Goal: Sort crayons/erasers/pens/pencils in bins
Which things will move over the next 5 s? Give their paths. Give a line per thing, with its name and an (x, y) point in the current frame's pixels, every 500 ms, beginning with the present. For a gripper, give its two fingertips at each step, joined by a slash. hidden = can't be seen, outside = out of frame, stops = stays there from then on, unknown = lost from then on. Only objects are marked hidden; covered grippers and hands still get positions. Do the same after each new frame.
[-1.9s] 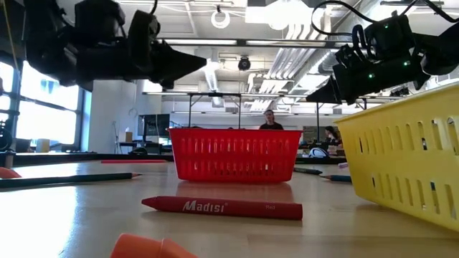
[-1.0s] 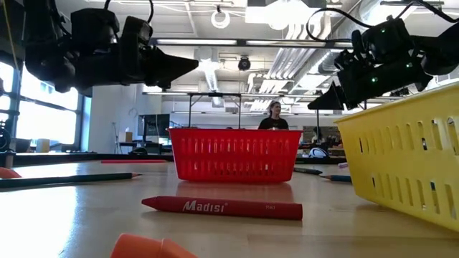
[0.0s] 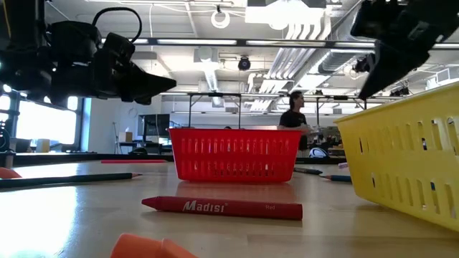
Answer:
orange eraser cap: hidden hidden hidden hidden (393, 21) hidden hidden (445, 198) stops
robot's left gripper: (177, 78)/(177, 78) (178, 79)/(178, 79) (178, 82)/(178, 82) (178, 85)/(178, 85) (178, 87)/(178, 87) (176, 91)/(176, 91) (174, 91)/(174, 91) (172, 95)/(172, 95) (170, 102)/(170, 102) (180, 108)/(180, 108) (184, 128)/(184, 128)
robot's right gripper: (363, 98)/(362, 99) (404, 142)/(390, 140) (404, 185)/(390, 179) (391, 178)/(390, 177) (378, 48)/(377, 49) outside (440, 165)/(437, 164) outside/(441, 168) (405, 77)/(400, 78) (288, 74)/(288, 75) (294, 78)/(294, 78)

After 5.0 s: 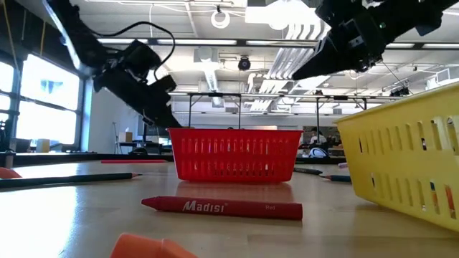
robot's left gripper: (184, 128)/(184, 128) (162, 131)/(162, 131) (159, 139)/(160, 139) (156, 146)/(157, 147) (154, 155)/(154, 157) (153, 159)/(153, 159) (153, 151)/(153, 151) (162, 140)/(162, 140) (157, 141)/(158, 141) (153, 141)/(154, 142) (148, 143)/(147, 145)

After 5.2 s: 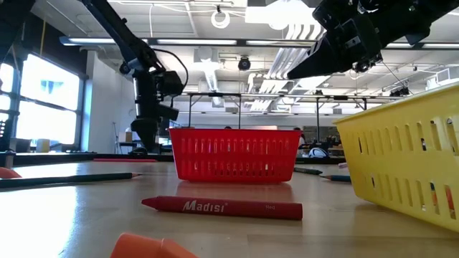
red pencil: (125, 160) (125, 160) (125, 160) (124, 161) (135, 156) (147, 151) (162, 135) (195, 99) (225, 87) (237, 117) (236, 135)
robot's left gripper: (151, 144)/(150, 146) (155, 149)/(153, 153) (151, 158)/(148, 160) (147, 158)/(147, 158) (156, 147)/(155, 147) (177, 134)/(177, 134) (180, 119)/(180, 119) (202, 69)/(202, 69) (220, 52)/(220, 52) (223, 90)/(223, 90) (219, 110)/(219, 110)

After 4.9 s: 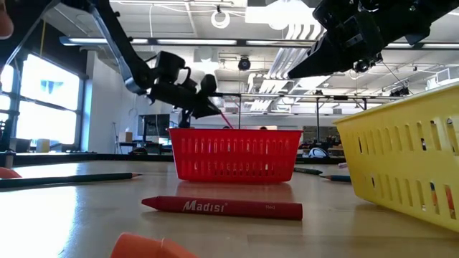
robot's left gripper: (219, 107)/(219, 107) (218, 115)/(218, 115) (218, 116)/(221, 114) (217, 117)/(220, 114) (213, 106)/(216, 104) (209, 78)/(209, 78) (218, 71)/(218, 71) (212, 77)/(212, 77) (207, 89)/(207, 89) (197, 90)/(197, 90) (184, 84)/(184, 84)
robot's right gripper: (289, 76)/(289, 76) (289, 76)/(289, 76) (290, 77)/(290, 77) (290, 77)/(290, 77) (290, 78)/(290, 78) (291, 79)/(291, 79) (291, 80)/(291, 80) (290, 84)/(290, 84) (297, 84)/(297, 84) (303, 98)/(303, 98) (305, 102)/(312, 103)

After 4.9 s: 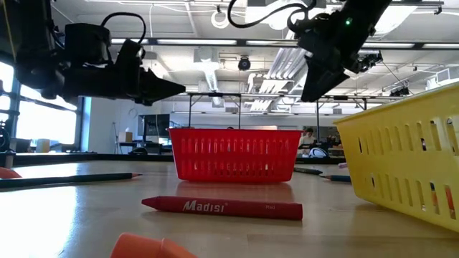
black pen: (303, 171) (303, 171) (303, 171) (304, 171) (312, 171) (300, 152) (273, 121) (246, 90) hidden hidden (242, 175)
robot's left gripper: (186, 83)/(186, 83) (179, 87)/(179, 87) (178, 85)/(178, 85) (178, 86)/(178, 86) stops
robot's right gripper: (304, 101)/(310, 101) (309, 138)/(317, 140) (299, 164)/(307, 164) (298, 173)/(304, 172) (303, 175)/(304, 175) (309, 154)/(310, 154) (297, 103)/(297, 104) (235, 88)/(236, 89) (231, 141)/(231, 140) (233, 153)/(235, 153) (224, 83)/(222, 86)

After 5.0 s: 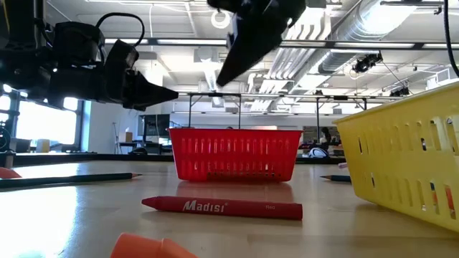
light purple pen: (347, 165) (347, 165) (347, 165) (347, 165) (347, 165) (347, 165) (347, 165) (334, 157) (308, 134) (282, 65) (282, 11)
robot's left gripper: (179, 89)/(179, 89) (180, 90)/(180, 90) (180, 92)/(180, 92) (182, 90)/(182, 90) (182, 91)/(182, 91) (182, 92)/(182, 92) (182, 93)/(182, 93) (181, 100)/(181, 100) (188, 88)/(188, 88) (222, 30)/(220, 25) outside
robot's right gripper: (224, 83)/(222, 86) (249, 90)/(249, 90) (278, 112)/(278, 112) (325, 136)/(325, 136) (341, 149)/(341, 149) (338, 152)/(349, 153) (341, 168)/(350, 168) (341, 168)/(342, 168) (304, 134)/(304, 134) (283, 68)/(283, 68) outside

